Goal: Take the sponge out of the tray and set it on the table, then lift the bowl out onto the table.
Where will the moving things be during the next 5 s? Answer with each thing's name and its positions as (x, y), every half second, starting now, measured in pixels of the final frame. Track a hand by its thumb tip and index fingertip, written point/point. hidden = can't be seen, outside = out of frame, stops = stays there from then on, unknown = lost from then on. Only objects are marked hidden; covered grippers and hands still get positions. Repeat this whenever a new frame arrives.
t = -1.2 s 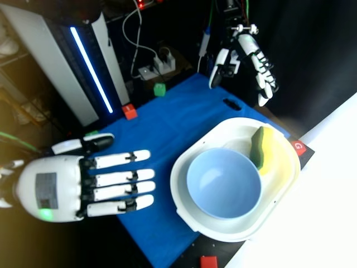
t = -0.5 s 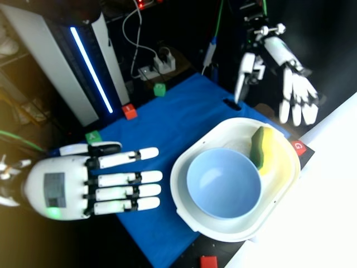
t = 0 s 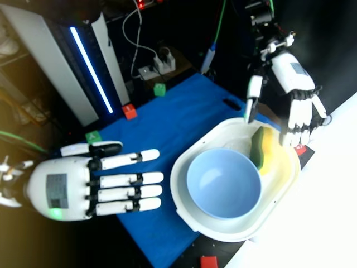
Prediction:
yellow and green sponge: (262, 150) (259, 145) (258, 138) (240, 121) (206, 102) (190, 102) (184, 106) stops
left robot hand: (122, 146)/(159, 154) (123, 146)/(159, 154) (124, 145)/(160, 154) (126, 143)/(161, 152) (127, 143)/(162, 152) (128, 146)/(161, 153) (126, 146)/(160, 154) (125, 149)/(160, 158) (123, 155)/(161, 165) (151, 148)/(198, 158) (173, 149)/(220, 159)
right robot hand: (248, 122)/(285, 145) (250, 130)/(274, 144) (252, 128)/(272, 137) (238, 108)/(252, 118) (206, 87)/(210, 98) (191, 88)/(197, 102) (189, 92)/(199, 113) (189, 86)/(212, 105) (187, 76)/(231, 90) (197, 80)/(248, 88) (200, 85)/(253, 92)

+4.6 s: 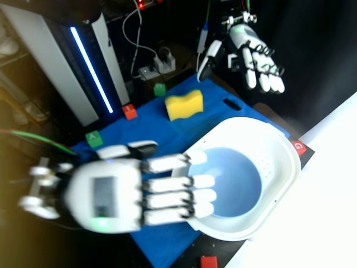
light blue bowl: (225, 182) (225, 182) (225, 182) (224, 183) (218, 180) (204, 171) (191, 163) (177, 154) (162, 144) (148, 135) (150, 130)
white perforated tray: (236, 179) (236, 179) (236, 179) (235, 179) (233, 179) (232, 181) (232, 183) stops
left robot hand: (157, 146)/(205, 157) (178, 149)/(224, 160) (186, 156)/(232, 162) (190, 164)/(234, 165) (184, 165)/(225, 164) (167, 155)/(208, 149) (150, 145)/(191, 134) (136, 138)/(174, 125) (129, 134)/(160, 124) (122, 130)/(145, 123) (107, 107)/(141, 104)
right robot hand: (199, 81)/(252, 88) (201, 86)/(253, 93) (201, 88)/(252, 96) (201, 89)/(250, 98) (200, 89)/(249, 98) (200, 86)/(249, 95) (201, 84)/(248, 92) (201, 82)/(248, 88) (201, 78)/(248, 81) (200, 75)/(248, 74) (198, 73)/(247, 71)

